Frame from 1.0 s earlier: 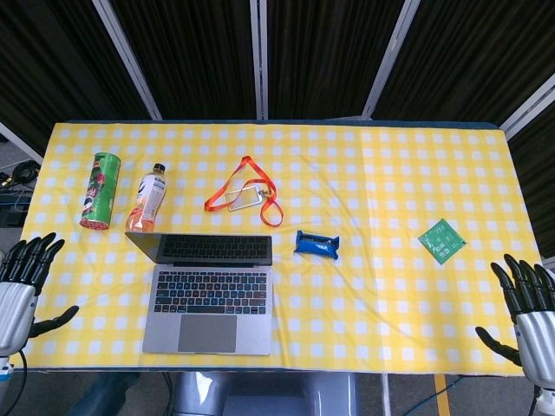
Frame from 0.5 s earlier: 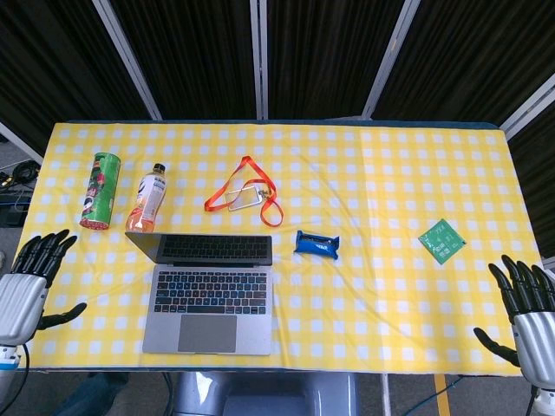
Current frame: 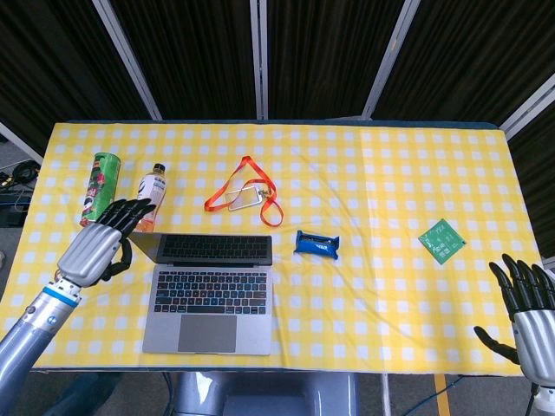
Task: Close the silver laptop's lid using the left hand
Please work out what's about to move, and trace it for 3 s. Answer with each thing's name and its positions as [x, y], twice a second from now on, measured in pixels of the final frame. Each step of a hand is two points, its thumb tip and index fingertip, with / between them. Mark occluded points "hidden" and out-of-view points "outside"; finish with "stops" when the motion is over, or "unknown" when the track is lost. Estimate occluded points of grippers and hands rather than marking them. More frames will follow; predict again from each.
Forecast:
silver laptop: [207, 293] [207, 293] [208, 300] [209, 306] stops
left robot hand: [124, 240]/[154, 206] [154, 241]/[185, 223] [158, 252]/[190, 239] [156, 284]/[189, 275] [162, 313]/[193, 311] [172, 326]/[199, 327] [176, 333]/[200, 335]
right robot hand: [475, 328]/[491, 263] [478, 327]/[495, 263] [480, 327]/[498, 263] [481, 327]/[501, 263] stops

